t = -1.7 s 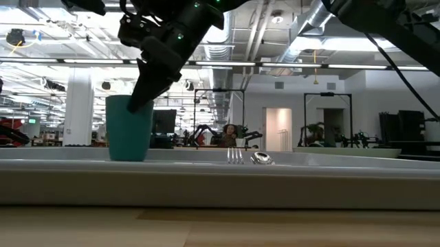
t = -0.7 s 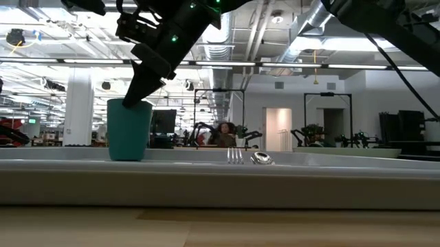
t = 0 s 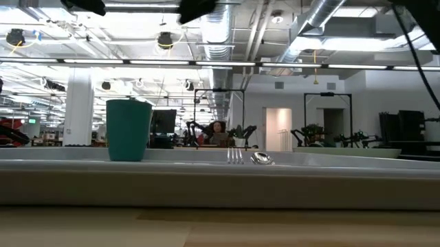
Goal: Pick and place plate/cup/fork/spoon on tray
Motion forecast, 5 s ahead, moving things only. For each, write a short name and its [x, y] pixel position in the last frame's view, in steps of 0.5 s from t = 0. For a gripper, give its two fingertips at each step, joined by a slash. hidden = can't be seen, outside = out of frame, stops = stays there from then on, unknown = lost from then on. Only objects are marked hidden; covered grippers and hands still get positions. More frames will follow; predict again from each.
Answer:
pale green plate: [347, 152] [347, 152] [347, 152] [347, 152] [346, 150] [339, 139] [317, 111] [251, 36] hidden [180, 12] [155, 35]
robot's left gripper: [106, 16]/[105, 11] [106, 18]/[105, 11] [115, 29]/[115, 24] [138, 11]/[136, 0] [140, 22]/[138, 13] [140, 21]/[139, 13] [140, 22]/[139, 14] [140, 22]/[139, 14] [137, 18]/[137, 9] stops
robot's right gripper: [172, 17]/[175, 26] [265, 20]/[272, 27] [310, 81]/[318, 83] [297, 96]/[310, 101] [338, 148]/[346, 141] [351, 163]/[352, 162] [303, 110]/[303, 110] [249, 3]/[249, 3] outside outside outside

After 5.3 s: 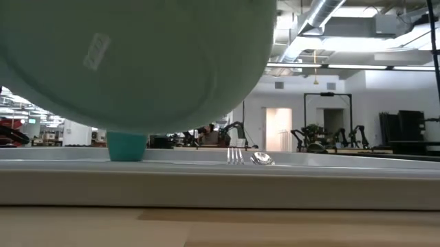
pale green plate: [127, 49] [112, 70] [97, 91] [82, 113] [81, 128] [79, 144] stops
robot's left gripper: [136, 18]/[136, 8] [136, 18]/[136, 9] [136, 19]/[136, 9] [136, 19]/[136, 9] [135, 20]/[135, 10] [135, 21]/[135, 12] [135, 19]/[136, 9] [134, 14]/[132, 4] [117, 20]/[113, 9] [111, 33]/[105, 22] [120, 65]/[115, 53]
robot's right gripper: outside [215, 74]/[214, 74] [187, 110]/[186, 110] [172, 135]/[169, 133] [148, 129]/[141, 123] [151, 125]/[133, 112] outside outside outside outside [351, 27]/[343, 35]

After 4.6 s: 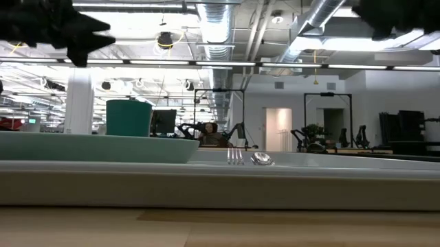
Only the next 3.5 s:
robot's left gripper: [114, 40]/[109, 29] [120, 64]/[114, 53] stops
robot's right gripper: outside/[353, 3] [350, 33]/[342, 40] [348, 42]/[340, 49] [348, 64]/[340, 69] stops

